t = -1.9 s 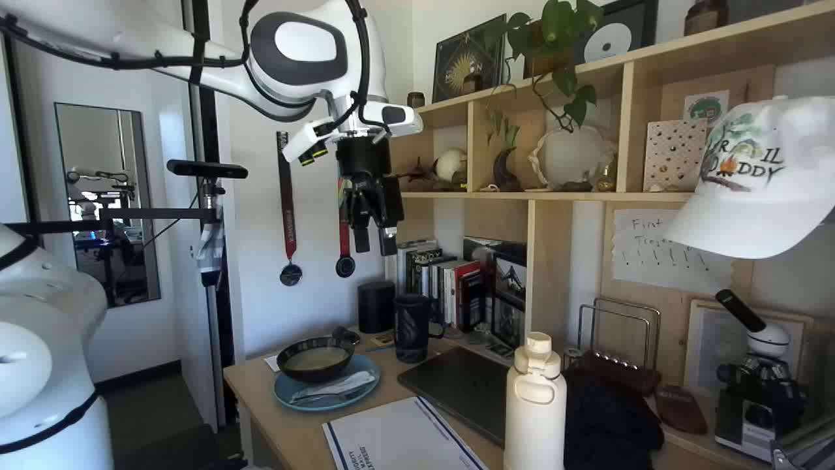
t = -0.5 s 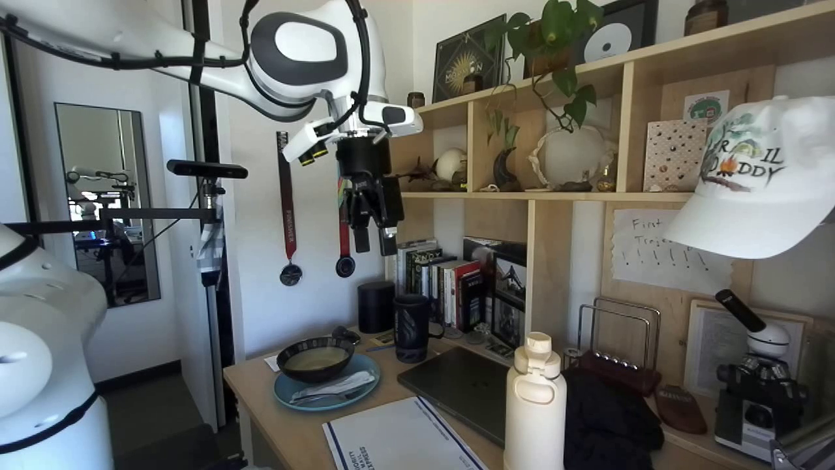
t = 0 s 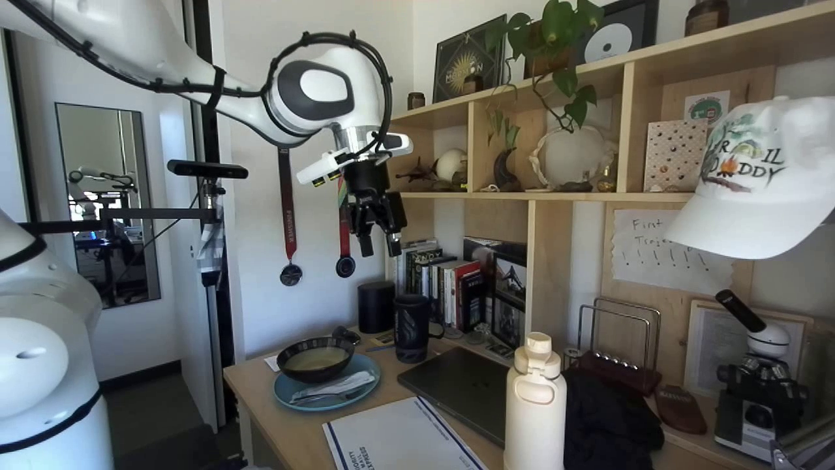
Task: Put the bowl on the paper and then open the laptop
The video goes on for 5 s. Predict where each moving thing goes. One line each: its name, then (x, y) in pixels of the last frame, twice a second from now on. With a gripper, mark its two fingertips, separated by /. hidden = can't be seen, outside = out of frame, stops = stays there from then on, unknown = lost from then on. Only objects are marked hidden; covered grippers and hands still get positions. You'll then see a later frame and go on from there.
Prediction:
dark ceramic bowl: (316, 360) (316, 360) (316, 360) (316, 360) (316, 360) (316, 360) (318, 359) (326, 355) (334, 344) (325, 349) (333, 359)
gripper: (396, 254)/(369, 255) (409, 285)/(384, 283) (403, 327)/(382, 315) (378, 346)/(360, 329) (360, 371)/(344, 350) (350, 382)/(338, 363) (345, 379)/(341, 373) (347, 369)/(345, 367) (358, 355)/(356, 352) (346, 360)/(344, 357) (321, 383)/(321, 380)

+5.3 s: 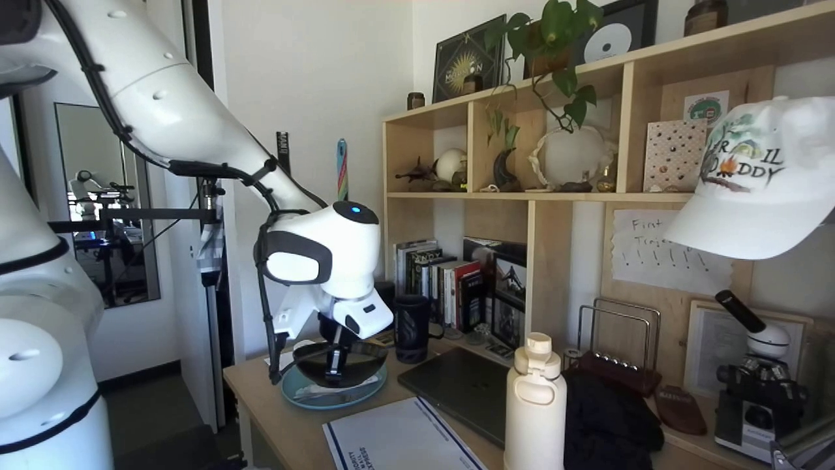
dark ceramic bowl: (341, 364) (370, 378) (382, 397) (391, 415) (391, 423) (391, 430) stops
gripper: (335, 383)/(336, 379) (356, 398)/(358, 394) (360, 412)/(362, 408) (373, 442)/(375, 437) (372, 454)/(380, 437) (371, 459)/(386, 420) (371, 397)/(379, 367) (402, 323)/(399, 303) (441, 325)/(431, 306) (457, 355)/(446, 333) (452, 376)/(445, 351)

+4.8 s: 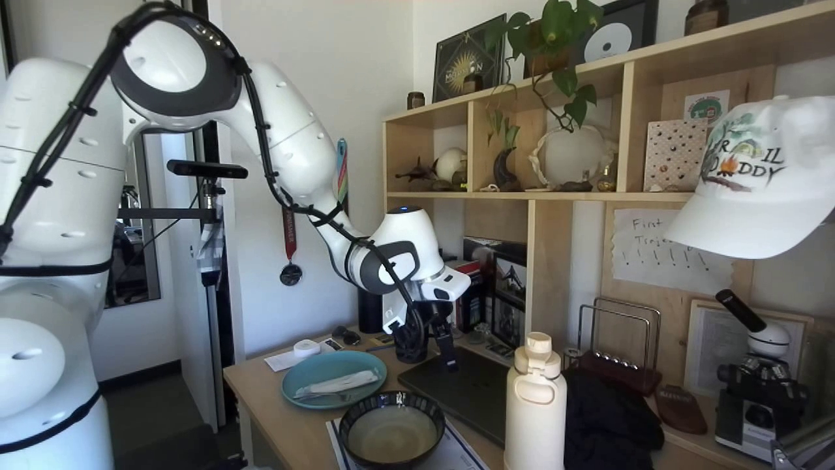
gripper: (455, 369)/(446, 345) (448, 384)/(444, 357) (441, 397)/(440, 368) (437, 402)/(438, 373) (435, 401)/(438, 371) (436, 403)/(439, 372) (440, 404)/(442, 373) (449, 397)/(450, 366) (454, 391)/(453, 360) (453, 396)/(453, 366) (447, 404)/(448, 373)

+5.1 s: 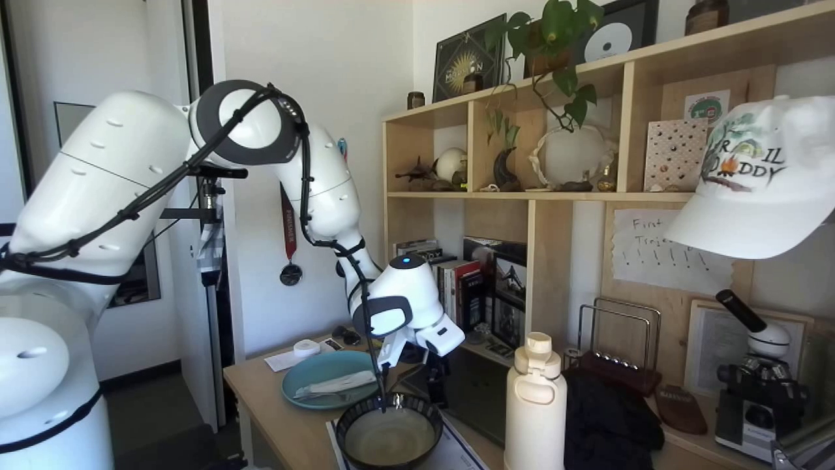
gripper: (446, 407)/(448, 376) (447, 408)/(450, 377) (454, 406)/(458, 373) (459, 408)/(463, 374) (460, 413)/(465, 379) (461, 410)/(466, 378) (459, 411)/(465, 379) (457, 411)/(464, 380) (451, 407)/(459, 378) stops

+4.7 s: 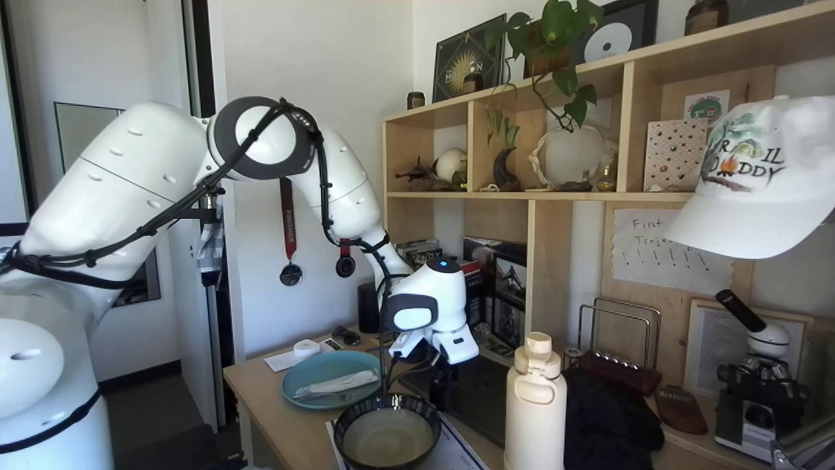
black laptop: (478, 390) (478, 390) (480, 390) (480, 389) (480, 388) (480, 387) (480, 386) (480, 385) (480, 383) (481, 378) (483, 373)
gripper: (443, 410)/(455, 382) (447, 411)/(459, 382) (449, 412)/(461, 382) (449, 412)/(460, 382) (449, 411)/(458, 382) (449, 406)/(458, 378) (449, 403)/(457, 376) (449, 400)/(457, 373) (450, 393)/(457, 366) (453, 375)/(457, 349) (463, 341)/(463, 317)

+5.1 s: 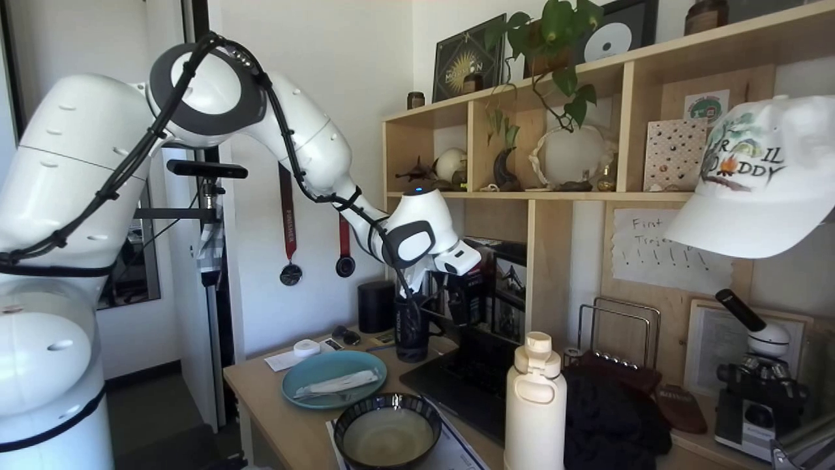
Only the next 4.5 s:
gripper: (468, 330)/(467, 306) (482, 310)/(477, 286) (489, 309)/(481, 286) (493, 304)/(483, 281) (495, 297)/(484, 274) (497, 282)/(485, 260) (499, 262)/(486, 240) (481, 279)/(472, 257) (466, 298)/(458, 276) (458, 310)/(452, 288)

